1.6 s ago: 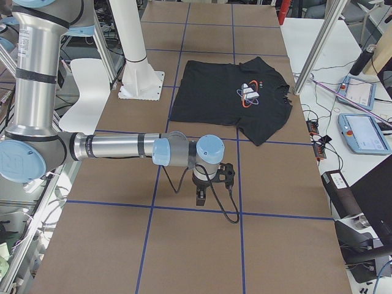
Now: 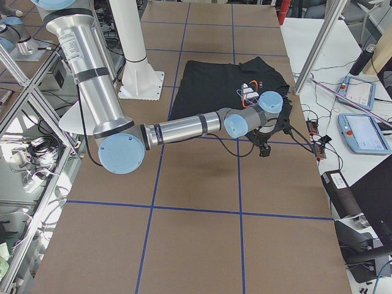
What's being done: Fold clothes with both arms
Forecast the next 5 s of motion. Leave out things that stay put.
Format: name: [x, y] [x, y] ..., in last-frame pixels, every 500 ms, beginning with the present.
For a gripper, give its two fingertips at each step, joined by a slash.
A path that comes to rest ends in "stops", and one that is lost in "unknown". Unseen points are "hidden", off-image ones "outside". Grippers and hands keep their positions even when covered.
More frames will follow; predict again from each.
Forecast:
robot's left gripper: outside/[240, 1] outside/[245, 3] outside/[246, 4] outside/[246, 4] outside/[246, 3] outside/[246, 3] [251, 0]/[250, 5] [254, 4]/[253, 9] [254, 5]/[254, 9] [255, 8]/[255, 12] [258, 25]/[257, 29]
robot's right gripper: [254, 139]/[261, 155] [255, 131]/[262, 144] [256, 130]/[263, 142] [256, 136]/[261, 145] [256, 140]/[260, 146] [259, 141]/[259, 141] [264, 115]/[264, 115] [266, 97]/[266, 97] [263, 93]/[264, 94] [263, 87]/[264, 96] [269, 86]/[270, 97]

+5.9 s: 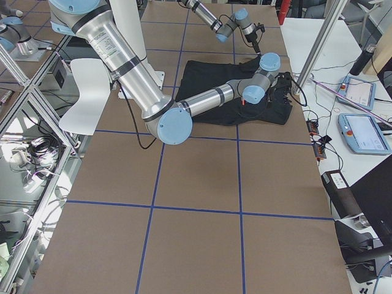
robot's left gripper: [259, 53]/[259, 57] [257, 56]/[257, 59] [257, 57]/[257, 60] [258, 58]/[258, 58] [261, 57]/[261, 57] [260, 63]/[260, 63] [263, 76]/[263, 76] [262, 78]/[263, 78] [248, 64]/[252, 63] [224, 44]/[227, 43] [207, 51]/[210, 52]
robot's right gripper: [265, 91]/[267, 106] [265, 92]/[267, 107] [265, 92]/[267, 107] [265, 93]/[266, 108] [265, 94]/[266, 109] [264, 94]/[266, 109] [264, 95]/[265, 110] [263, 97]/[264, 112] [254, 96]/[254, 111] [229, 96]/[225, 111] [211, 96]/[207, 111]

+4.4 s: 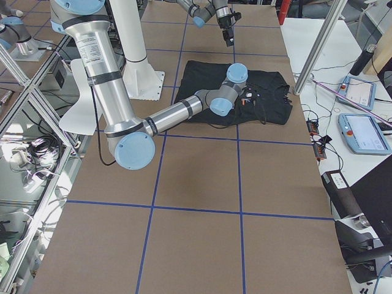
robot's left gripper: [229, 48]/[232, 47] [212, 47]/[214, 48] [196, 59]/[198, 61] [192, 62]/[194, 64] [191, 64]/[193, 66] [190, 62]/[190, 62] [188, 55]/[188, 55] stops
robot's right gripper: [236, 96]/[233, 111] [213, 96]/[209, 111] [209, 97]/[205, 111] [208, 97]/[204, 111] [208, 97]/[204, 111] [205, 97]/[202, 111] [197, 101]/[194, 115] [189, 102]/[187, 116] [183, 106]/[180, 119] [176, 107]/[173, 120] [173, 108]/[171, 121]

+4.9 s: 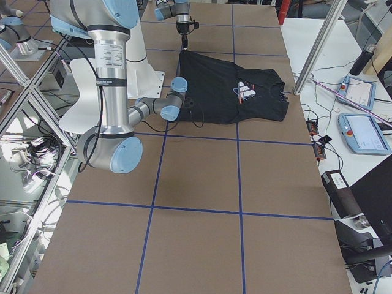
black printed T-shirt: [225, 91] [225, 91] [225, 91] [225, 91] [225, 92] [225, 92] [223, 91] [219, 90] [211, 89] [212, 89] [221, 90]
robot's left gripper: [185, 55]/[185, 55] [185, 55]/[185, 55] [185, 55]/[185, 55] [186, 54]/[186, 54] [190, 50]/[190, 50] [191, 49]/[191, 50] [189, 48]/[189, 48] [182, 45]/[182, 45] [174, 46]/[174, 46] [175, 47]/[175, 47] [187, 43]/[187, 43]
robot's right gripper: [173, 108]/[171, 121] [173, 110]/[172, 120] [174, 113]/[173, 117] [176, 113]/[176, 114] [177, 106]/[177, 107] [174, 112]/[174, 112] [174, 110]/[174, 110] [167, 104]/[167, 105] [162, 101]/[162, 101] [170, 101]/[170, 101] [181, 102]/[181, 102]

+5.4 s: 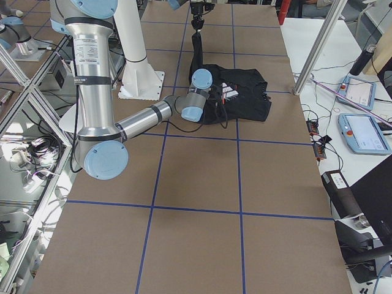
black printed T-shirt: [228, 91] [233, 91] [238, 90] [239, 90] stops
robot's left gripper: [199, 37]/[199, 37] [226, 42]/[226, 42] [236, 45]/[236, 45] [241, 46]/[241, 46] [248, 53]/[248, 53] [250, 53]/[250, 53] [250, 54]/[252, 54] [246, 51]/[254, 51] [242, 44]/[249, 44] stops
robot's right gripper: [199, 98]/[199, 98] [225, 96]/[224, 96] [246, 98]/[246, 98] [250, 103]/[250, 104] [252, 108]/[251, 108] [255, 108]/[255, 108] [257, 103]/[256, 105] [258, 99]/[254, 111] [238, 102]/[233, 116] [215, 111]/[211, 124] [218, 113]/[214, 123]

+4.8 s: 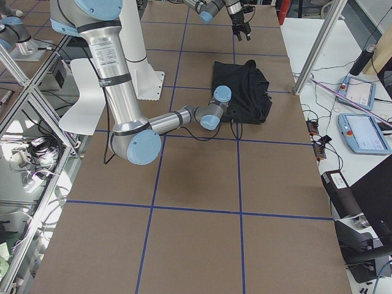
black printed T-shirt: [241, 92] [241, 92] [241, 92] [238, 92] [229, 91] [219, 91] [210, 91] stops
robot's left gripper: [240, 41]/[248, 41] [240, 42]/[248, 41] [240, 42]/[248, 41] [240, 41]/[248, 41] [239, 40]/[246, 40] [233, 43]/[240, 43] [224, 52]/[230, 53] [222, 57]/[227, 59] [222, 60]/[227, 63] [222, 63]/[226, 65] [223, 65]/[225, 66]
robot's right gripper: [216, 113]/[212, 125] [218, 114]/[215, 122] [216, 114]/[213, 122] [211, 111]/[211, 112] [175, 79]/[174, 80] [173, 65]/[169, 74] [202, 64]/[195, 78] [209, 65]/[202, 79] stops

